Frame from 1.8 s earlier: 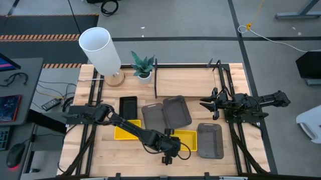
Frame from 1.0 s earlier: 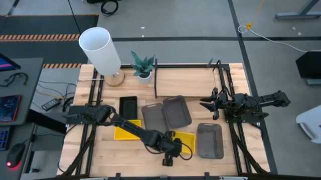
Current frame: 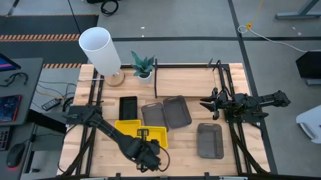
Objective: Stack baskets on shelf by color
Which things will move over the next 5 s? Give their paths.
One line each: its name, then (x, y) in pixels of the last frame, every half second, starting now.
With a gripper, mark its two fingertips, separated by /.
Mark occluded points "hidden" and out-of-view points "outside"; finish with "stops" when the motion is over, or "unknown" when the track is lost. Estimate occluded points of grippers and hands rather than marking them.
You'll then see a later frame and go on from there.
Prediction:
yellow basket: (152, 137) (133, 129) (129, 129) stops
robot's left gripper: (148, 148)/(148, 148) (130, 140)/(130, 140) (124, 138)/(124, 139) (126, 137)/(126, 143) (146, 132)/(149, 136) (150, 115)/(152, 117) (152, 109)/(152, 109) (146, 98)/(146, 98) (140, 103)/(140, 103) (135, 103)/(136, 103) (130, 105)/(130, 105)
robot's right gripper: (199, 103)/(199, 100) (199, 103)/(199, 100) (199, 103)/(199, 100) (199, 103)/(199, 100) (199, 103)/(199, 100) (202, 100)/(202, 97) (209, 96)/(207, 95) (201, 97)/(199, 95) (188, 91)/(187, 90) (179, 98)/(178, 97) (172, 104)/(173, 102)

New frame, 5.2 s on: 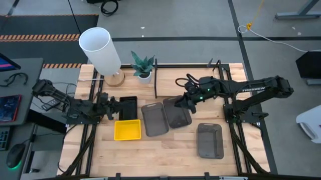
robot's left gripper: (127, 103)/(127, 103) (124, 97)/(124, 97) (122, 95)/(122, 95) (123, 97)/(123, 97) (125, 99)/(125, 99) stops
robot's right gripper: (174, 106)/(174, 104) (178, 106)/(179, 104) (183, 111)/(184, 108) (183, 122)/(183, 119) (186, 125)/(185, 119) (186, 124)/(185, 117) (187, 125)/(187, 117) (168, 133)/(167, 124) (156, 140)/(154, 132) (157, 140)/(156, 134) (158, 140)/(157, 138)

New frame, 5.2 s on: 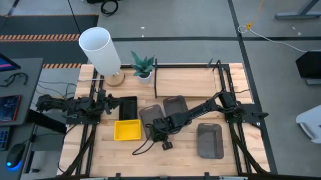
translucent gray basket: (153, 122) (153, 120) (160, 113) (173, 107) (178, 108) stops
robot's right gripper: (158, 140)/(157, 139) (159, 139)/(159, 139) (162, 132)/(162, 132) (178, 125)/(178, 125) (184, 127)/(184, 126) (184, 127)/(183, 125) (183, 126)/(182, 124) (182, 125)/(182, 125) (179, 125)/(179, 125) (177, 126)/(177, 125) (176, 125)/(176, 124)

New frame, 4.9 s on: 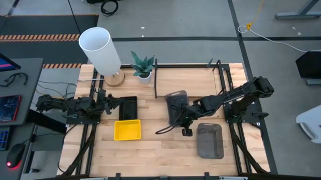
robot's right gripper: (176, 126)/(176, 124) (176, 126)/(176, 124) (179, 126)/(178, 123) (176, 124)/(176, 124) (174, 124)/(174, 124) (172, 124)/(172, 123) (175, 126)/(175, 123) (175, 124)/(175, 119) (176, 124)/(175, 118) (178, 125)/(177, 118) (179, 122)/(178, 114)

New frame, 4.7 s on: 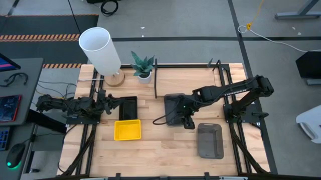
robot's right gripper: (179, 124)/(178, 116) (180, 120)/(179, 111) (186, 121)/(185, 113) (206, 117)/(206, 109) (210, 121)/(211, 112) (210, 124)/(210, 115) (214, 125)/(213, 117) (216, 122)/(214, 114) (215, 119)/(210, 110) (220, 118)/(215, 109) (222, 118)/(217, 109)

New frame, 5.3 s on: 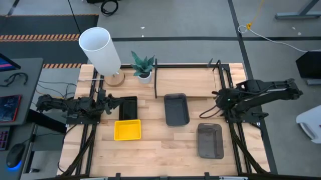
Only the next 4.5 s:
translucent gray basket: (210, 141) (210, 141) (210, 141) (210, 141) (210, 141) (210, 141) (209, 142) (210, 142) (207, 140) (199, 130)
robot's right gripper: (220, 117)/(218, 108) (214, 119)/(214, 111) (210, 124)/(209, 115) (208, 128)/(208, 121) (208, 128)/(208, 124) (208, 129)/(207, 127) (207, 129)/(207, 129) (208, 130)/(208, 130) (205, 128)/(205, 128) (200, 117)/(200, 117)

